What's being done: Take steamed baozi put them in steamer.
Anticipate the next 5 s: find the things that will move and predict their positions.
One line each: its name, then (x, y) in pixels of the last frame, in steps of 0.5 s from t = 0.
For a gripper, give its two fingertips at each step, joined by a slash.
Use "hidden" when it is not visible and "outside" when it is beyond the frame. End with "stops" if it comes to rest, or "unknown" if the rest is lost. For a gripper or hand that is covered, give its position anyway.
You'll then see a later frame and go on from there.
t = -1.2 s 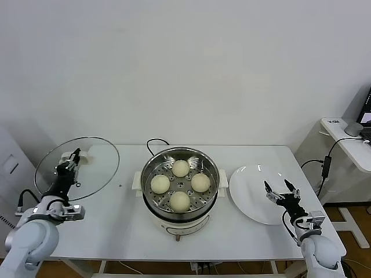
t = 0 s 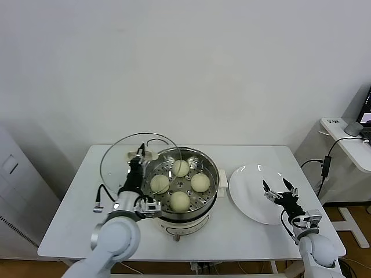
glass lid with white handle: (141, 164) (154, 169) (166, 174) (179, 179) stops
robot's left gripper: (140, 145)/(140, 146) (159, 151)/(159, 152) (172, 156)/(172, 157) (180, 158)/(180, 159) (182, 159)/(182, 160) (180, 161)/(180, 162) (174, 161)/(176, 171) (171, 147)/(189, 168) (104, 145)/(130, 151) (95, 168)/(117, 169) (95, 178)/(116, 178)

